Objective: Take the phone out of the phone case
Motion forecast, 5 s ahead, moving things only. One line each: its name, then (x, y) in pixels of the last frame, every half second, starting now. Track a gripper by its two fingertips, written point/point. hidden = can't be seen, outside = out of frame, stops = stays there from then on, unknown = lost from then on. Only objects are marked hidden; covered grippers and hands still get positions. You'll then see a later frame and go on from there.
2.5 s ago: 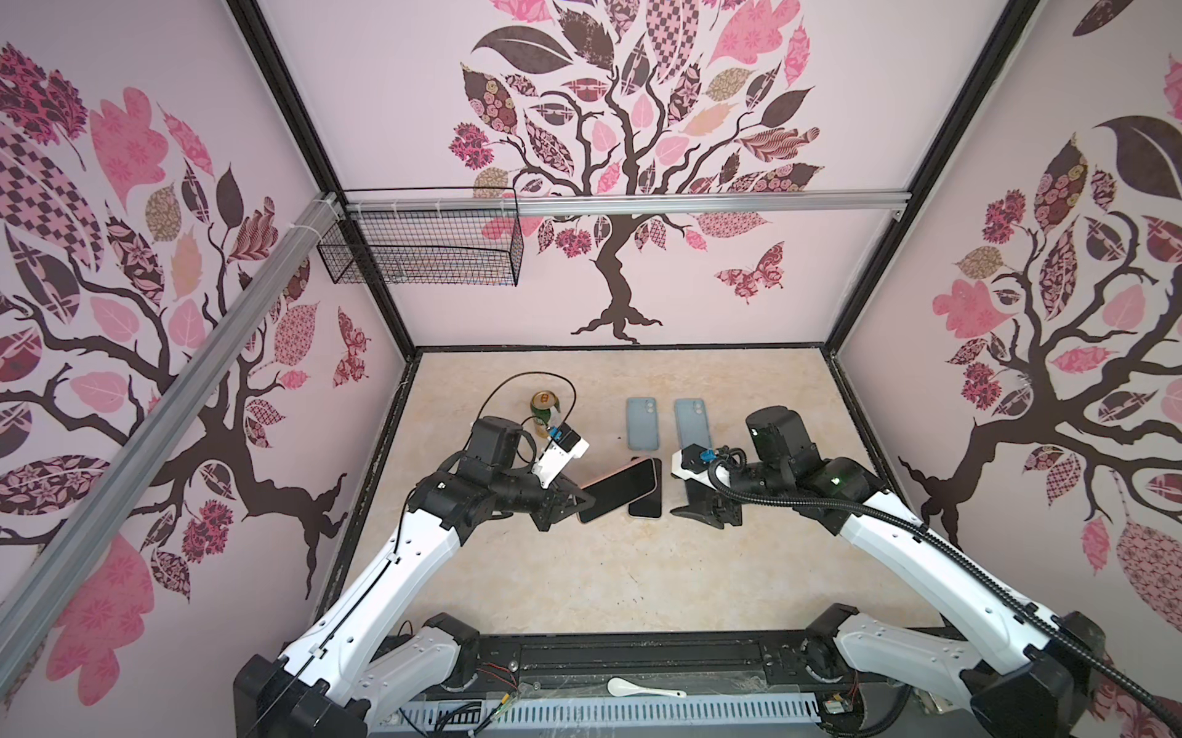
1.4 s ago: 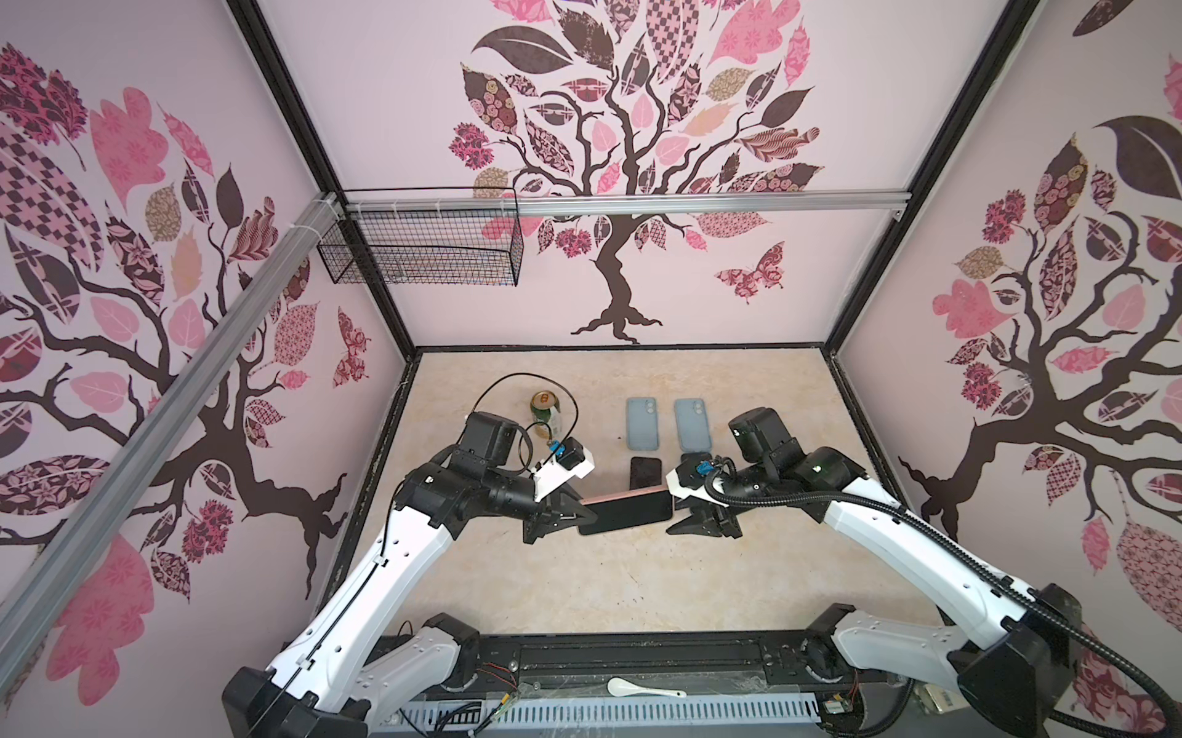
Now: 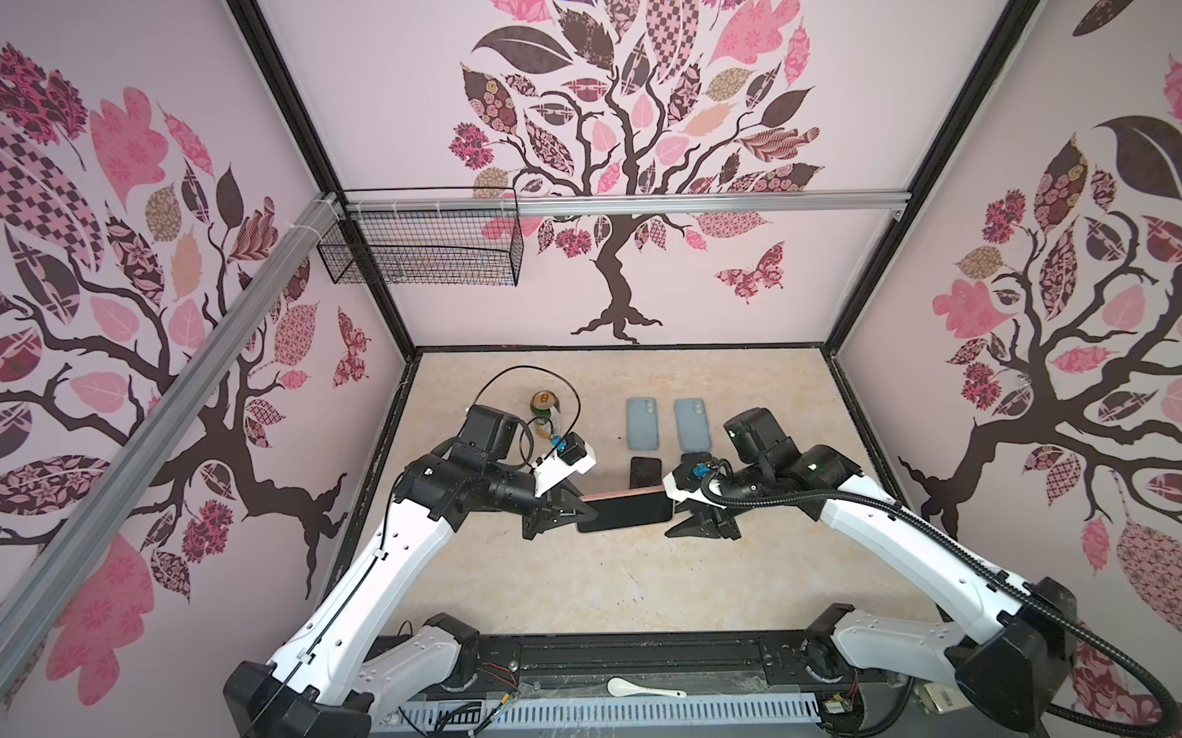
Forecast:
black phone: (624, 511) (624, 507) (624, 504) (625, 494) (625, 491) stops
pink phone case: (624, 509) (624, 506) (624, 502) (625, 492) (625, 489) stops
robot's left gripper: (593, 508)/(594, 513) (594, 508)/(595, 513) (595, 491)/(596, 496) (596, 476)/(597, 480) (596, 472)/(597, 476) (593, 467)/(594, 472) stops
robot's right gripper: (667, 537)/(661, 517) (666, 533)/(662, 520) (663, 527)/(661, 519) (661, 519)/(660, 511) stops

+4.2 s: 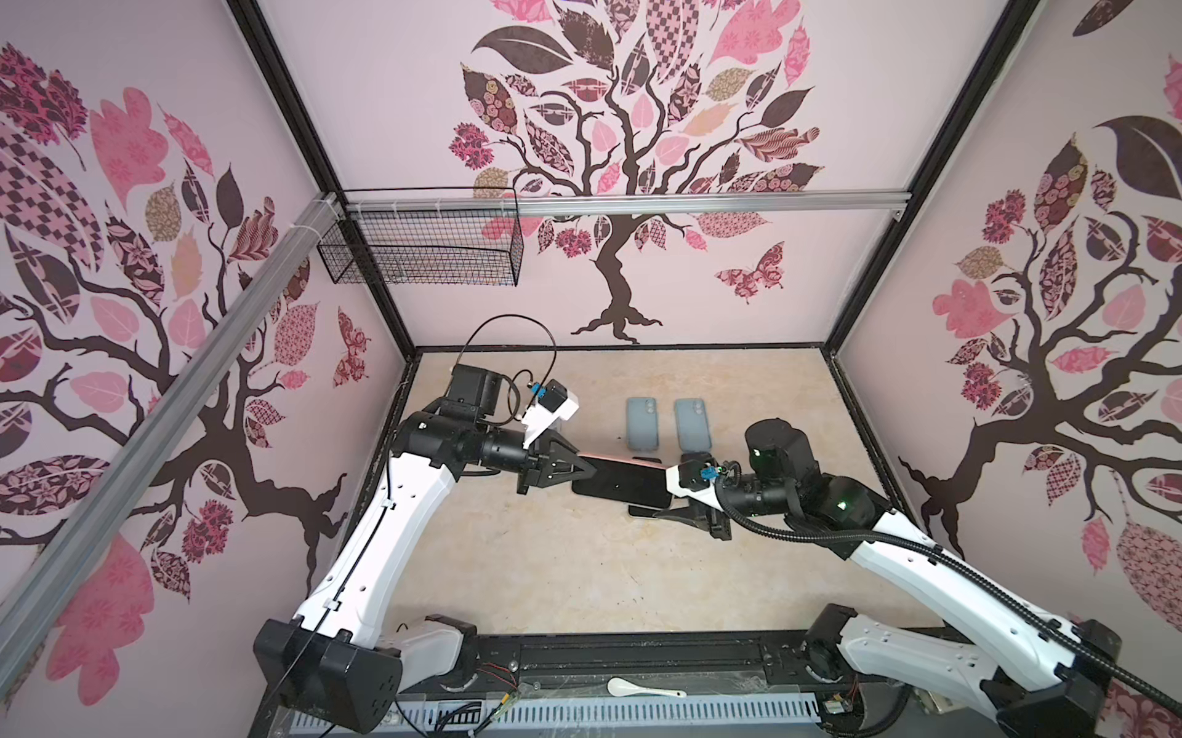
black phone: (622, 482) (622, 483) (622, 483) (621, 483) (621, 486) (621, 487) (622, 483) (629, 496) (637, 515) (627, 502) (612, 468)
pink phone case: (622, 480) (622, 481) (622, 482) (621, 482) (621, 484) (621, 485) (622, 481) (629, 494) (637, 514) (627, 501) (612, 466)
robot's left gripper: (590, 462)/(591, 467) (591, 461)/(591, 465) (590, 462)/(591, 466) (591, 461)/(591, 464) (594, 464)/(594, 468) (596, 470)/(596, 474) (596, 470)/(596, 475) (598, 468)/(598, 473) (608, 488)/(607, 491) (607, 490)/(607, 494) (583, 466)/(584, 471)
robot's right gripper: (655, 518)/(654, 500) (657, 516)/(657, 500) (657, 517)/(656, 506) (656, 518)/(655, 508) (658, 522)/(657, 512) (659, 523)/(658, 514) (656, 515)/(656, 507) (661, 510)/(661, 504) (658, 496)/(657, 495) (661, 442)/(661, 441) (685, 474)/(694, 452)

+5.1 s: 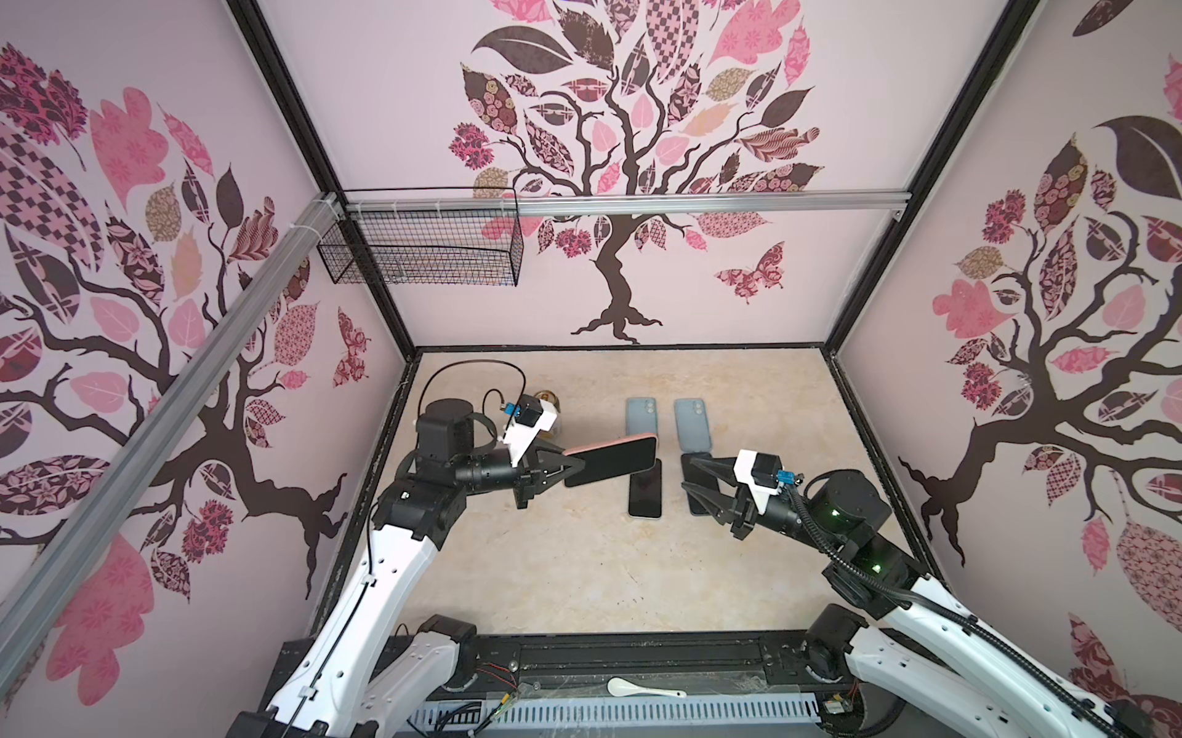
black phone: (609, 461) (622, 432) (632, 446) (635, 459) (636, 462) (639, 463) (648, 469) (654, 458) (659, 449) (659, 450) (662, 465)
pink phone case: (609, 459) (622, 430) (632, 445) (635, 456) (636, 459) (639, 459) (648, 465) (653, 455) (658, 445) (657, 446) (661, 461)
robot's left gripper: (581, 459)/(583, 463) (593, 439)/(595, 443) (599, 451)/(600, 457) (601, 461)/(601, 467) (602, 464)/(602, 471) (606, 463)/(606, 470) (612, 470)/(612, 476) (621, 461)/(621, 468) (621, 451)/(622, 458) (620, 451)/(621, 457) (589, 432)/(613, 467)
robot's right gripper: (682, 483)/(691, 460) (685, 482)/(693, 459) (698, 492)/(706, 463) (692, 496)/(698, 466) (690, 498)/(695, 468) (689, 492)/(695, 461) (683, 495)/(687, 466) (693, 469)/(692, 447) (697, 441)/(696, 430) (694, 439)/(694, 431) (681, 457)/(683, 450)

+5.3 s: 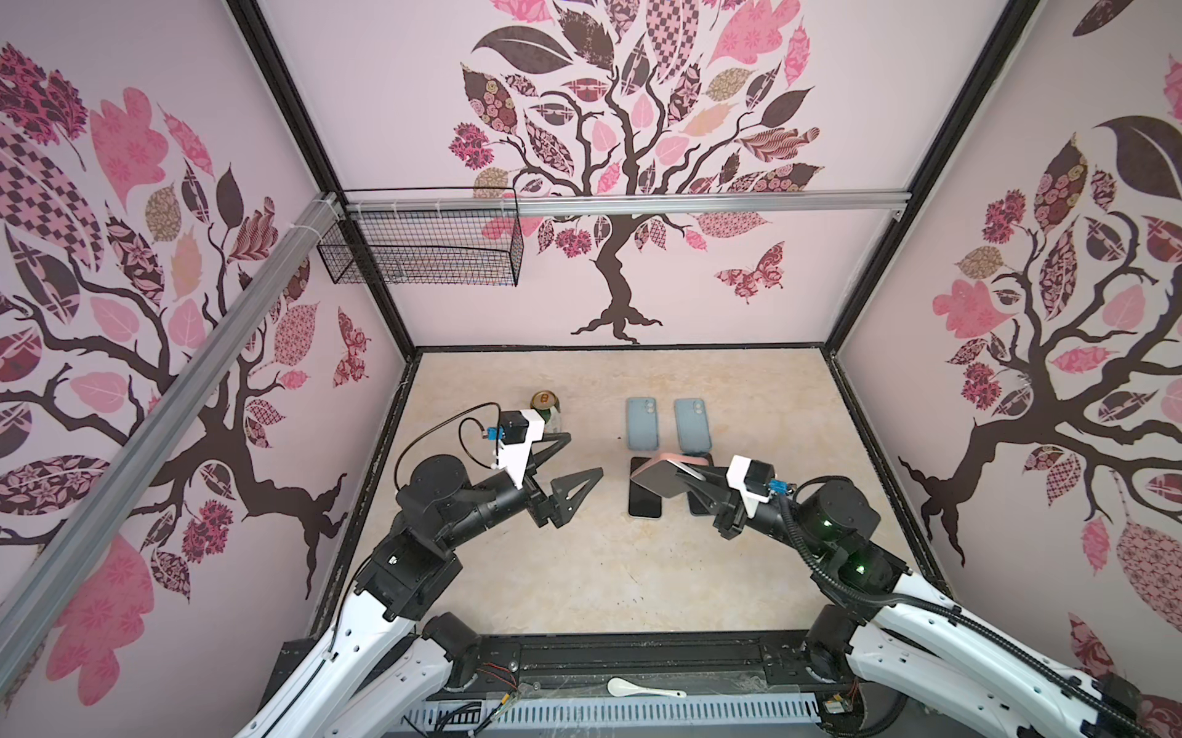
black phone: (669, 478) (669, 507) (669, 511) (668, 513) (667, 513) (664, 520) (652, 529) (638, 518) (642, 499) (633, 487) (607, 485)
pink phone case: (669, 474) (667, 500) (665, 502) (661, 501) (654, 499) (636, 493) (602, 474) (578, 472) (564, 475) (546, 472) (532, 471)
robot's left gripper: (573, 437)/(603, 472) (607, 458)/(628, 489) (636, 481)/(651, 508) (640, 485)/(653, 508) (648, 493)/(654, 505) (644, 494)/(646, 496) (605, 460)/(606, 462) (571, 458)/(573, 459) (563, 463)/(565, 465) (536, 452)/(537, 452) (525, 458)/(526, 458)
robot's right gripper: (677, 474)/(680, 467) (654, 509)/(654, 502) (646, 513)/(646, 505) (647, 518)/(646, 510) (647, 517)/(647, 509) (647, 517)/(646, 510) (644, 533)/(644, 525) (628, 498)/(630, 492) (638, 479)/(643, 477) (635, 462)/(638, 463) (610, 463)/(613, 465)

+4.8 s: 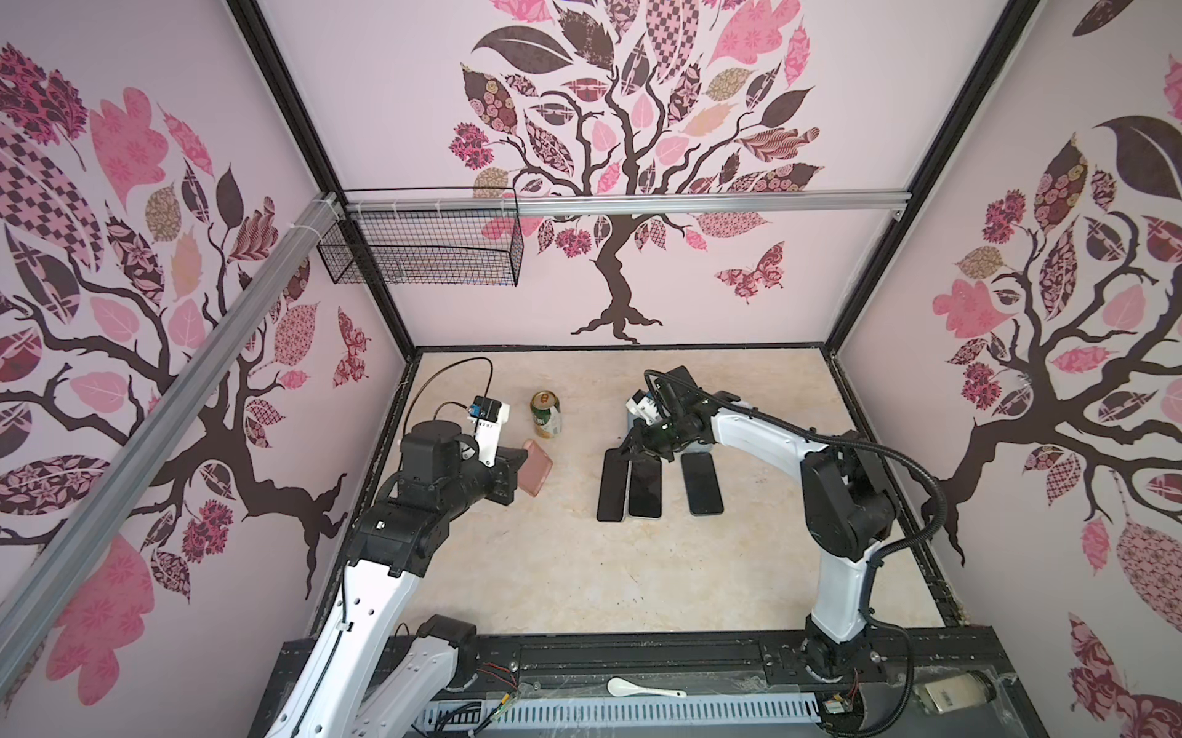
black phone: (613, 485) (598, 484) stops
pink phone case: (530, 469) (535, 476) (537, 478) (537, 479) (537, 480) (551, 482) (585, 488) (616, 498) (621, 498) (622, 493) (623, 479)
robot's left gripper: (523, 453)/(525, 454) (526, 460)/(528, 461) (528, 462)/(530, 463) (528, 463)/(530, 464) (528, 464)/(530, 465) (532, 465)/(533, 465) (570, 468)/(571, 469) (601, 472)/(602, 472) (603, 471)/(604, 472) (604, 472)/(604, 472) (558, 443)/(593, 460)
robot's right gripper: (615, 458)/(619, 460) (600, 458)/(603, 460) (594, 458)/(597, 460) (592, 460)/(597, 463) (595, 459)/(603, 464) (604, 459)/(612, 463) (642, 434)/(664, 425) (637, 478)/(652, 454) (630, 489)/(641, 470) (634, 482)/(634, 482) (645, 468)/(646, 468)

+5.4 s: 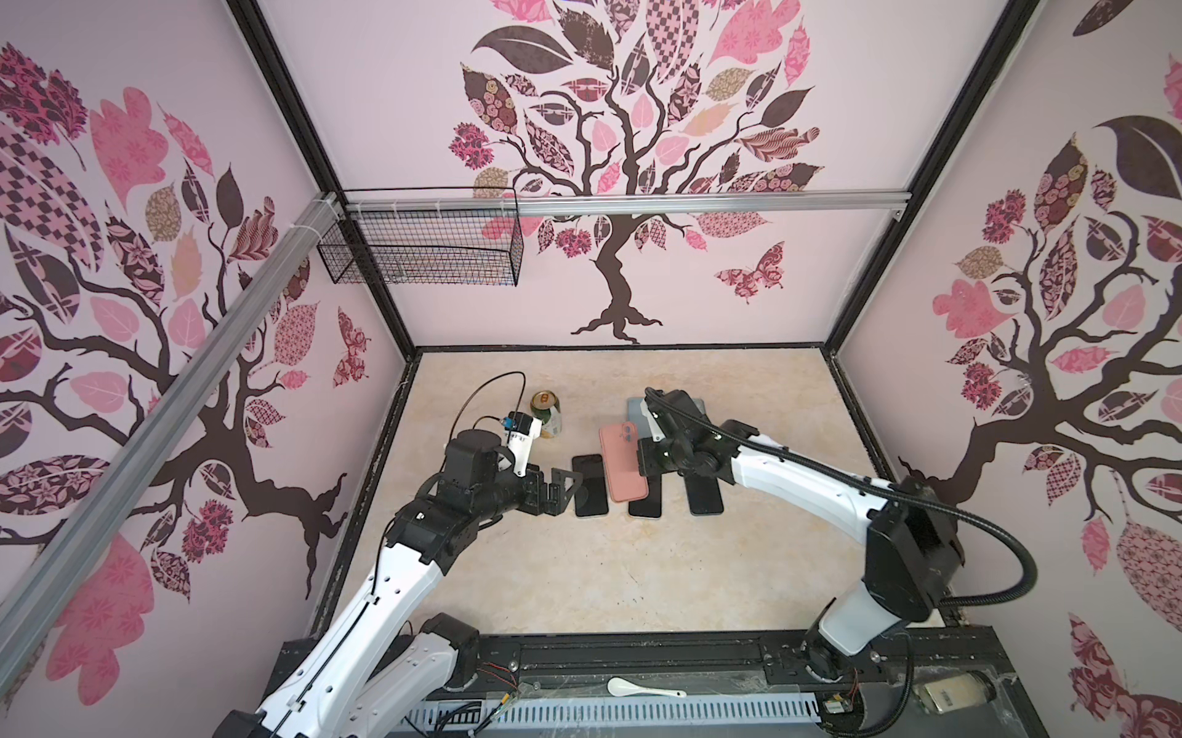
pink phone case: (624, 461) (609, 441) (598, 413) stops
robot's left gripper: (540, 469)/(580, 478) (513, 472)/(552, 459) (514, 481)/(552, 466) (527, 492)/(566, 480) (529, 497)/(569, 487) (528, 499)/(566, 490) (541, 471)/(577, 462) (551, 471)/(584, 462) (561, 486)/(593, 475) (572, 482)/(603, 472) (578, 478)/(608, 469)
robot's right gripper: (642, 455)/(642, 455) (627, 436)/(628, 437) (615, 410)/(615, 410) (616, 417)/(617, 417) (614, 419)/(619, 419) (607, 408)/(621, 409) (642, 410)/(659, 410) (684, 438)/(705, 436) (693, 442)/(715, 441) (691, 446)/(713, 446) (688, 450)/(709, 450)

